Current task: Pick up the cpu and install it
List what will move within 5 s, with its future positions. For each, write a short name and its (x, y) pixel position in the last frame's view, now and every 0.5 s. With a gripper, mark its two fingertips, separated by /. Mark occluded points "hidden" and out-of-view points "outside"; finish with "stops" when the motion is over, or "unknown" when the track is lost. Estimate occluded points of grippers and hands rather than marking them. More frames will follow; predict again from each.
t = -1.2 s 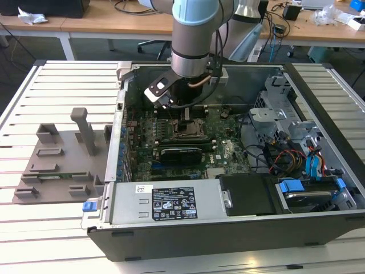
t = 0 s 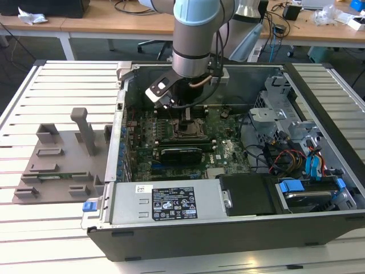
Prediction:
gripper: (183, 129)/(183, 129) (187, 128)/(187, 128) (189, 126)/(189, 126) (190, 120)/(190, 120) (191, 112)/(191, 112) (192, 105)/(192, 104) (193, 97)/(193, 97) (193, 90)/(193, 90) stops

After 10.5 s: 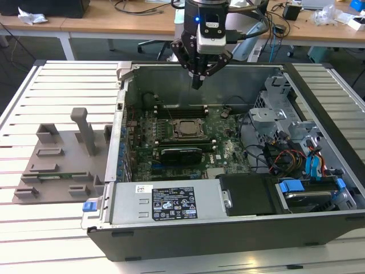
gripper: (197, 89)/(196, 88) (197, 89)/(196, 88) (197, 89)/(196, 88) (197, 89)/(197, 88) (197, 89)/(197, 88) (197, 88)/(197, 88) (197, 87)/(197, 87) (197, 87)/(197, 87) (197, 87)/(197, 87) (191, 87)/(190, 87) (179, 88)/(179, 88)

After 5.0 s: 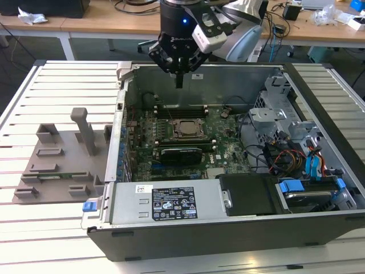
gripper: (179, 88)/(179, 88) (170, 88)/(170, 88) (162, 88)/(162, 88) (161, 91)/(161, 91) (161, 92)/(160, 93) (160, 94)/(159, 94) (159, 96)/(159, 96) (159, 100)/(159, 100) (159, 103)/(159, 103) (162, 105)/(161, 105) (165, 105)/(165, 105)

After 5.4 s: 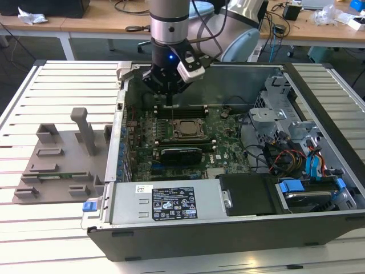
metal CPU socket lever: (173, 110) (180, 113) (185, 114) stops
gripper: (169, 105)/(168, 105) (173, 105)/(173, 105) (177, 105)/(176, 105) (180, 106)/(180, 106) (182, 106)/(182, 106) (182, 106)/(182, 106) (182, 105)/(182, 105) (182, 103)/(181, 103) (182, 104)/(181, 104) (180, 109)/(180, 109) (179, 113)/(179, 113)

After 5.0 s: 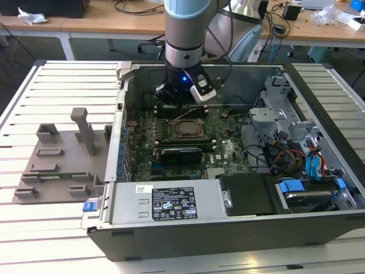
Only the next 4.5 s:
gripper: (179, 113)/(179, 113) (180, 114)/(179, 114) (182, 116)/(182, 116) (185, 117)/(185, 117) (188, 118)/(187, 118) stops

